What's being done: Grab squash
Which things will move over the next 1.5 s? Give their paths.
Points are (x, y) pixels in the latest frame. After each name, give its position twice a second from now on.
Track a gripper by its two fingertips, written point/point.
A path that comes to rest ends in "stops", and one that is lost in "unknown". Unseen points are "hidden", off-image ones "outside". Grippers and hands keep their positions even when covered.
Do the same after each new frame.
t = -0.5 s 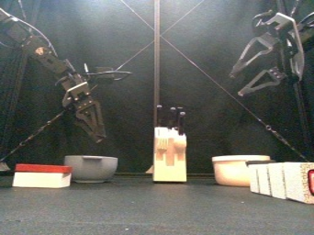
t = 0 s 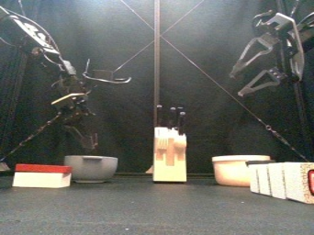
robot's left gripper: (94, 132)/(87, 135) (92, 148)/(82, 155) (94, 149)/(85, 156) (96, 147)/(88, 154)

